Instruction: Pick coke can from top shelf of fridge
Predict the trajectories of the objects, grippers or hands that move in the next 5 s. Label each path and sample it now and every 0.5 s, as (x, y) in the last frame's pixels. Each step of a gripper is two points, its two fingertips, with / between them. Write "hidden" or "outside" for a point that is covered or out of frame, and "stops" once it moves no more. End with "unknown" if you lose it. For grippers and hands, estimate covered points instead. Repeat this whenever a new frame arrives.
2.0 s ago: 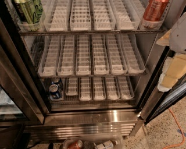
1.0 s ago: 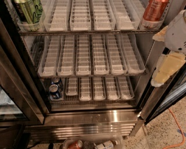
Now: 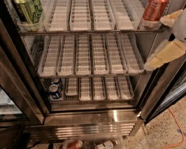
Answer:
gripper with yellow padded fingers: (146, 68)/(161, 20) (146, 65)/(165, 18) (144, 63)/(167, 19) (137, 55)/(170, 17) (133, 43)/(178, 13) (135, 36)/(184, 9) (137, 30)/(185, 4) (135, 28)/(184, 3) (130, 23)/(179, 1) (127, 19)/(174, 0) (129, 13)/(171, 0)

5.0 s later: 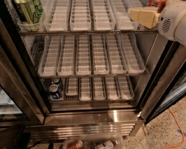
gripper with yellow padded fingers: (129, 13)/(171, 0) (132, 16)/(175, 1) (134, 19)/(177, 3) (135, 21)/(176, 6) (137, 17)/(175, 5) (140, 12)/(176, 3) (142, 10)/(176, 3) (143, 9)/(172, 4) (141, 10)/(169, 5) (141, 10)/(168, 5) (141, 6)/(168, 3)

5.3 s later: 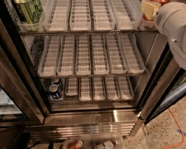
red Coca-Cola can: (155, 12) (155, 12) (155, 12) (155, 12) (155, 12) (155, 12) (155, 10) (155, 6) (152, 0) (155, 3) (159, 20)
gripper with yellow padded fingers: (142, 4)/(168, 1) (141, 6)/(168, 3) (141, 8)/(167, 5) (142, 8)/(166, 5) (143, 8)/(165, 6) (144, 8)/(164, 6) (144, 5)/(164, 4) (143, 2)/(164, 1) (140, 0)/(161, 0) (142, 0)/(164, 0) (145, 17)/(167, 15)

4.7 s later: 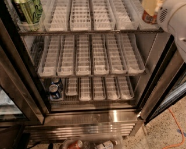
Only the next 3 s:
red Coca-Cola can: (156, 4) (161, 28) (164, 39) (164, 43) (161, 46) (138, 53) (112, 57)
gripper with yellow padded fingers: (143, 0)/(165, 0) (146, 26)/(168, 23) (148, 38)/(170, 33) (148, 42)/(169, 36) (145, 46)/(165, 39) (123, 55)/(141, 46) (98, 62)/(115, 49)

